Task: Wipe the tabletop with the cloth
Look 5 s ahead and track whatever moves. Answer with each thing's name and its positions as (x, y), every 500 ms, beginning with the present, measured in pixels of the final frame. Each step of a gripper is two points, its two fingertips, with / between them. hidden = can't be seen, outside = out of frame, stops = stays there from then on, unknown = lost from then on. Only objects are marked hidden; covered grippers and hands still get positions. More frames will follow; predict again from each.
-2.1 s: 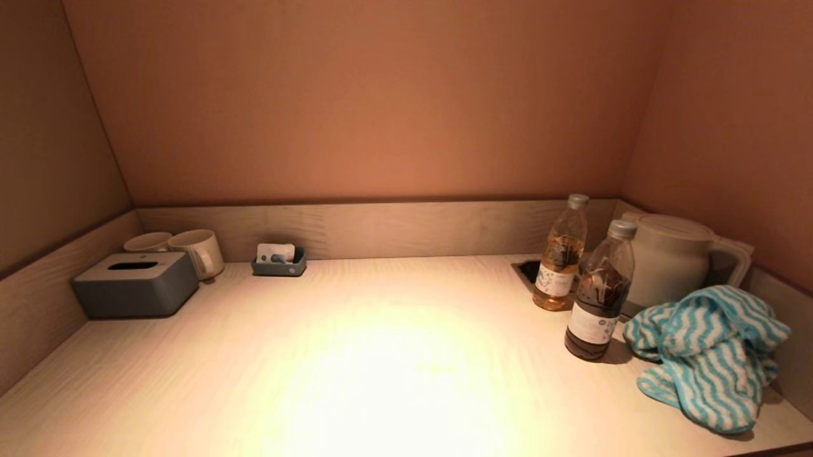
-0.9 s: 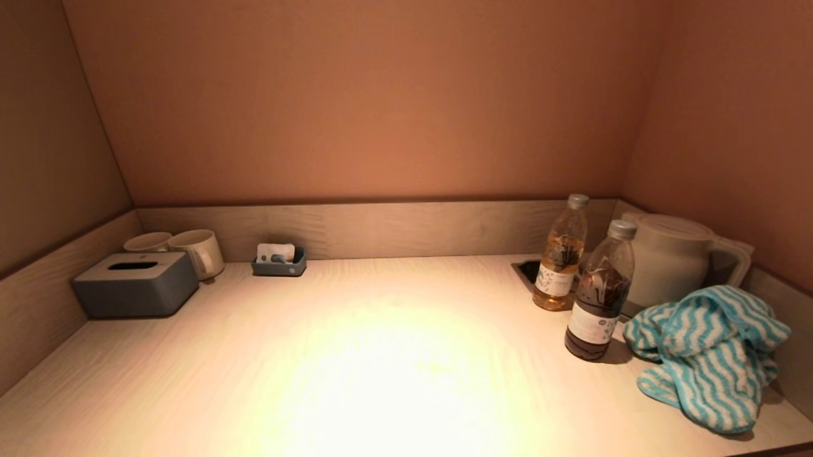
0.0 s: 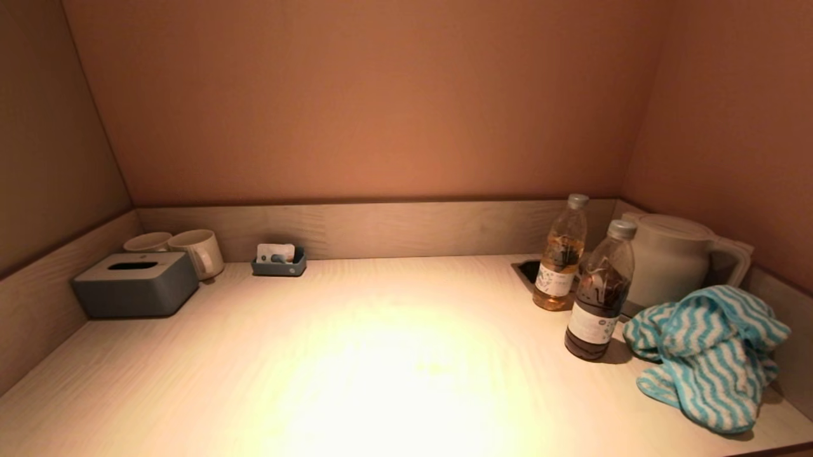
blue and white striped cloth: (709, 354) (709, 354) (708, 358) (708, 362) (708, 362) (708, 362) (707, 363) (704, 364) (700, 363) (715, 351) (726, 335)
robot's right gripper: outside (710, 298)/(711, 298) (684, 310)/(685, 310) (665, 313)/(710, 321) (676, 310)/(751, 324) (669, 325)/(752, 343) (669, 337)/(752, 358) (669, 351)/(732, 368) (696, 362)/(701, 364) (716, 346)/(721, 347) (763, 310)/(769, 311)

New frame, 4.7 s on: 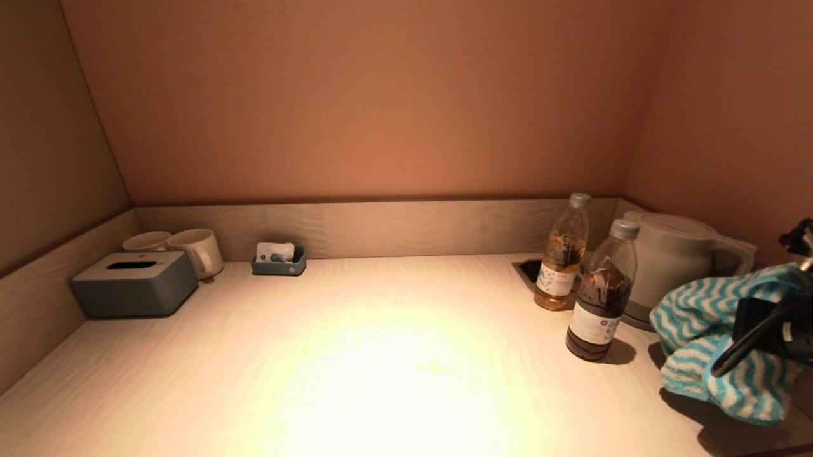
blue and white striped cloth: (728, 340) (724, 331) (677, 327) (614, 307) (556, 289) (522, 299) (493, 315) (472, 334) (455, 347) (414, 360) (381, 380)
robot's right gripper: (739, 326)/(744, 328) (758, 315)/(764, 315) (686, 329)/(690, 327) (597, 287)/(601, 286) (556, 275)/(559, 275) (518, 287)/(521, 287) (490, 302)/(493, 301) (470, 316)/(474, 315) (460, 339)/(463, 338) (406, 344)/(410, 343) (344, 365)/(348, 363)

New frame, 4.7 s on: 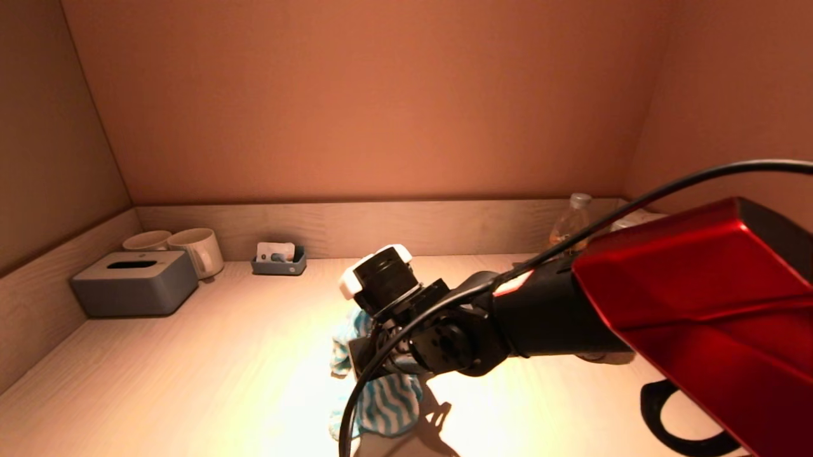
blue and white striped cloth: (381, 372) (381, 387) (381, 402) (397, 362) (406, 323) (363, 350) (353, 389) (400, 396) (417, 338) (387, 326) (373, 352)
robot's right gripper: (373, 348)/(376, 347) (334, 412)/(338, 410) (394, 400)/(397, 398) (436, 316)/(439, 316) (416, 320)/(419, 319) (371, 338)/(375, 337) (362, 384)/(366, 382) (439, 392)/(443, 390) (448, 324)/(451, 323) (406, 318)/(409, 318) (355, 355)/(358, 354)

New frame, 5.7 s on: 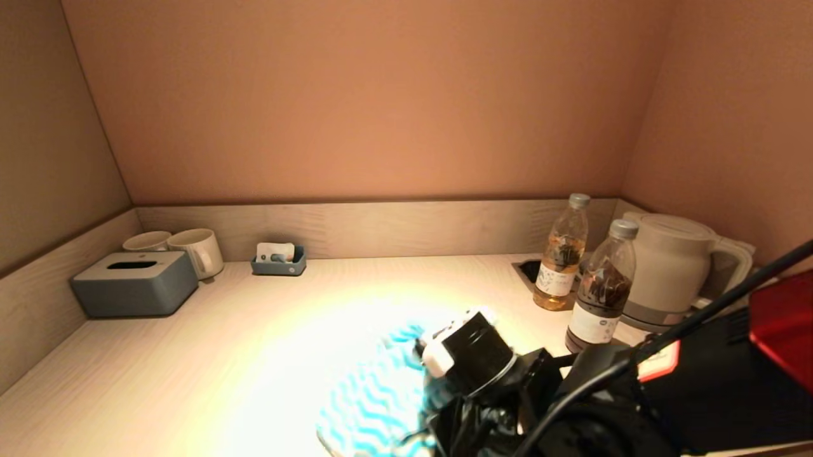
blue and white striped cloth: (401, 406) (437, 324) (377, 329) (435, 326) (512, 322) (588, 318) (678, 300) (709, 303) (705, 317) stops
robot's right gripper: (447, 406)/(451, 403) (462, 309)/(465, 308) (393, 326)/(396, 324) (389, 386)/(392, 384) (489, 359)/(493, 357) (605, 284)/(609, 283) (734, 244)/(740, 245) (736, 259)/(741, 260) (737, 288)/(742, 289) (717, 299)/(750, 306) (708, 294)/(775, 306)

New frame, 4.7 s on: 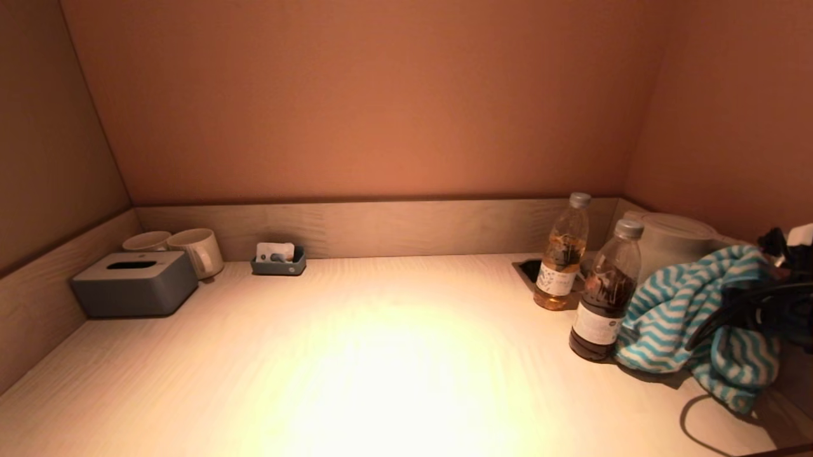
blue and white striped cloth: (701, 324) (707, 323) (705, 353) (707, 365) stops
robot's right gripper: (712, 299)/(759, 308) (715, 287)/(792, 298) (732, 276)/outside (718, 276)/outside (713, 279)/(786, 281) (752, 258)/(752, 258) outside outside outside (778, 315)/(778, 315) outside

